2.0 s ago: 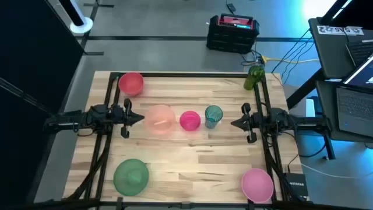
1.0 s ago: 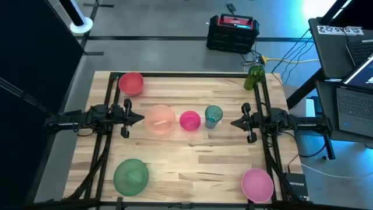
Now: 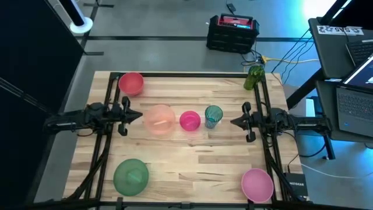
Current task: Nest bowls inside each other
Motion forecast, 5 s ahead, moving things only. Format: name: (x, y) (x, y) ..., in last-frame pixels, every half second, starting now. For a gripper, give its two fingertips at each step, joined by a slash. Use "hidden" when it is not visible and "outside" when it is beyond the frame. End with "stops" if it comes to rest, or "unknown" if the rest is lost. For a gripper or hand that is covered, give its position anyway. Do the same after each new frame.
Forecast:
green translucent bowl: (131, 177) (131, 177) (131, 177) (131, 177) (131, 177) (130, 176) (140, 158) (153, 121) (157, 117) stops
robot's left gripper: (142, 114)/(142, 114) (145, 113)/(144, 116) (133, 150)/(129, 154) (139, 156)/(137, 160) (142, 158)/(140, 162) (144, 156)/(143, 159) (156, 132)/(156, 132) (155, 99)/(155, 99) (156, 105)/(156, 105) (156, 104)/(157, 106) (158, 100)/(158, 104)
robot's right gripper: (230, 122)/(230, 122) (230, 120)/(230, 120) (230, 120)/(230, 120) (230, 120)/(230, 120) (230, 120)/(230, 120) (230, 120)/(230, 120) (230, 120)/(230, 120) (232, 109)/(232, 109) stops

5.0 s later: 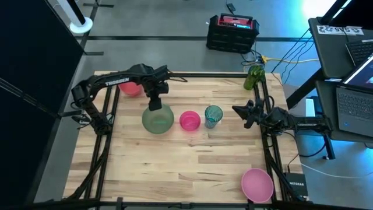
light pink bowl: (257, 185) (257, 185) (257, 185) (257, 185) (257, 185) (254, 186) (228, 168) (183, 124) (158, 114) (159, 118) (160, 118)
robot's left gripper: (158, 100)/(158, 104) (164, 102)/(164, 107) (163, 108)/(162, 113) (163, 107)/(162, 112) (163, 106)/(162, 112) (163, 106)/(162, 111) (159, 101)/(157, 106) (136, 77)/(136, 84) (125, 73)/(126, 80) stops
robot's right gripper: (232, 107)/(232, 107) (235, 135)/(234, 133) (254, 161)/(252, 157) (255, 171)/(254, 166) (250, 173)/(249, 168) (244, 175)/(244, 172) (224, 150)/(224, 150) (185, 112)/(185, 112) (162, 102)/(162, 102) (164, 108)/(164, 107) (164, 111)/(166, 108)

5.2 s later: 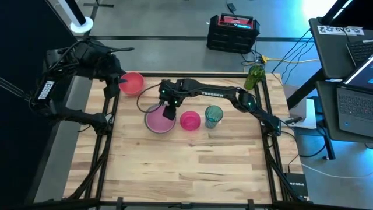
coral red bowl: (131, 84) (131, 84) (131, 84) (131, 84) (134, 82) (140, 80) (157, 107) (162, 113) (164, 117) stops
robot's left gripper: (125, 74)/(126, 80) (135, 80)/(138, 85) (136, 84)/(139, 88) (136, 88)/(139, 92) (138, 93)/(138, 93) (149, 97)/(149, 97) (155, 122)/(155, 122) (158, 128)/(158, 128) (162, 129)/(162, 130) (158, 119)/(158, 123) (140, 104)/(142, 110)
robot's right gripper: (167, 112)/(169, 107) (166, 96)/(167, 88) (175, 88)/(176, 80) (177, 89)/(178, 80) (180, 90)/(180, 81) (199, 93)/(200, 86) (216, 98)/(217, 92) (221, 100)/(221, 94) (220, 100)/(221, 93) (204, 102)/(204, 96) (192, 108)/(192, 103)

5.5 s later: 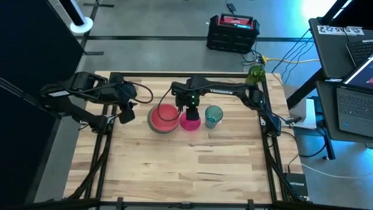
small magenta bowl: (190, 121) (190, 121) (191, 121) (189, 120) (178, 119) (168, 117) stops
robot's left gripper: (135, 98)/(137, 104) (134, 97)/(135, 103) (134, 97)/(135, 102) (134, 97)/(135, 103) (134, 96)/(135, 101) (133, 95)/(135, 100) (133, 96)/(135, 101) (134, 97)/(135, 103) (138, 115)/(139, 121) (139, 121)/(140, 126) (147, 118)/(147, 123)
robot's right gripper: (190, 112)/(190, 107) (194, 115)/(194, 110) (195, 115)/(195, 113) (190, 108)/(190, 108) (176, 103)/(176, 103) (167, 106)/(167, 106) (167, 109)/(167, 108) (167, 110)/(167, 103) (176, 99)/(176, 90) (186, 91)/(187, 81) (189, 91)/(190, 81)

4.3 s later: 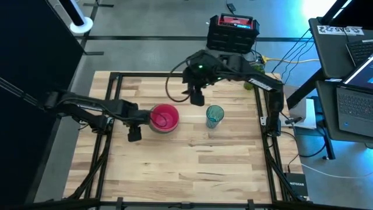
green translucent bowl: (163, 119) (163, 119) (166, 118) (177, 119) (182, 120) stops
light pink bowl: (163, 118) (163, 118) (166, 118) (178, 118) (183, 119) stops
coral red bowl: (164, 117) (164, 117) (167, 117) (180, 117) (185, 118) stops
small magenta bowl: (166, 118) (166, 118) (168, 118) (180, 118) (184, 119) stops
peach translucent bowl: (163, 120) (163, 120) (166, 120) (178, 120) (183, 121) stops
green translucent cup: (254, 78) (254, 78) (254, 78) (254, 78) (254, 78) (254, 78) (254, 78) (254, 78) hidden hidden (219, 83)
robot's left gripper: (138, 123)/(139, 129) (144, 118)/(144, 124) (150, 117)/(150, 122) (158, 117)/(158, 123) (160, 115)/(160, 121) (154, 107)/(155, 113) (152, 104)/(154, 109) stops
robot's right gripper: (183, 93)/(183, 83) (189, 90)/(189, 81) (190, 91)/(190, 82) (191, 92)/(191, 82) (198, 95)/(198, 86) (211, 97)/(213, 89) (228, 80)/(234, 75) (245, 75)/(252, 71) (246, 84)/(251, 81) (241, 76)/(241, 76) (226, 80)/(226, 80)

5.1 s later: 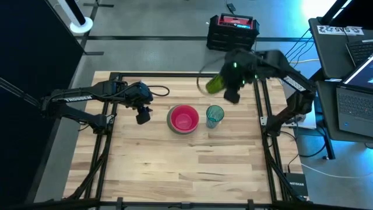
green translucent cup: (219, 83) (215, 103) (216, 107) (219, 109) (219, 112) (216, 115) hidden hidden (214, 116) stops
robot's left gripper: (150, 104)/(151, 110) (148, 105)/(150, 110) (147, 105)/(149, 111) (147, 105)/(149, 111) (147, 105)/(149, 111) (147, 105)/(149, 111) (147, 105)/(149, 111) (147, 105)/(149, 111) (147, 105)/(149, 111) (147, 108)/(147, 108) (136, 106)/(136, 106)
robot's right gripper: (223, 88)/(223, 88) (219, 111)/(219, 111) (220, 112)/(220, 112) (225, 113)/(225, 113) (224, 116)/(224, 116) (219, 118)/(219, 118) (216, 121)/(216, 121) (215, 123)/(215, 121) (213, 120)/(213, 117) (216, 100)/(216, 100) (248, 87)/(248, 87)

